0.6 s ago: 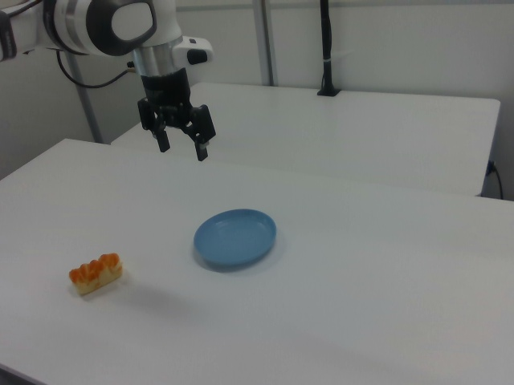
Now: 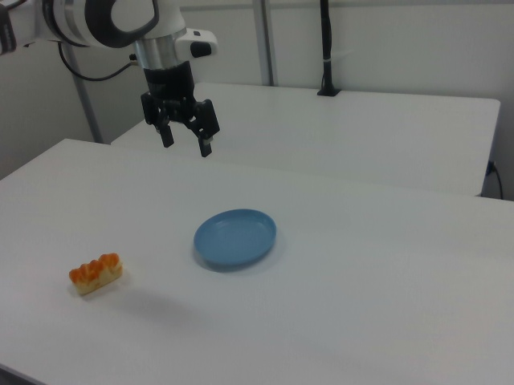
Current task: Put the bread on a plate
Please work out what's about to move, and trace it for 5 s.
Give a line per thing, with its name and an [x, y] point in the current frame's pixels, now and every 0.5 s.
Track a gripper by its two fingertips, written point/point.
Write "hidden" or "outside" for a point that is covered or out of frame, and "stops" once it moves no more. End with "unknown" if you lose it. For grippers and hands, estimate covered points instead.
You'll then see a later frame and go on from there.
orange-topped bread loaf: [96, 274] [96, 274] [96, 274] [96, 274] [96, 274] [95, 275] [103, 269] [128, 248] [153, 227] [184, 224] [217, 229]
gripper: [206, 153]/[171, 146] [200, 158]/[165, 151] [145, 180]/[114, 170] [94, 221]/[71, 209] [101, 257]/[80, 245] [114, 276]/[96, 263] [101, 277]/[96, 273] [101, 266]/[97, 263] [148, 225]/[142, 222] [225, 222]/[219, 218] [242, 226]/[236, 222]

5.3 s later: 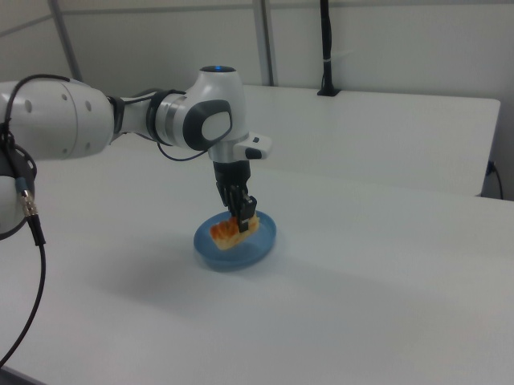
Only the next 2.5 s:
orange-topped bread loaf: [234, 231] [233, 238] stops
gripper: [243, 230]/[238, 226] [242, 240]/[235, 234] [245, 240]/[228, 225] [241, 206]/[220, 192] [220, 166]/[192, 156] [213, 164]/[182, 156]

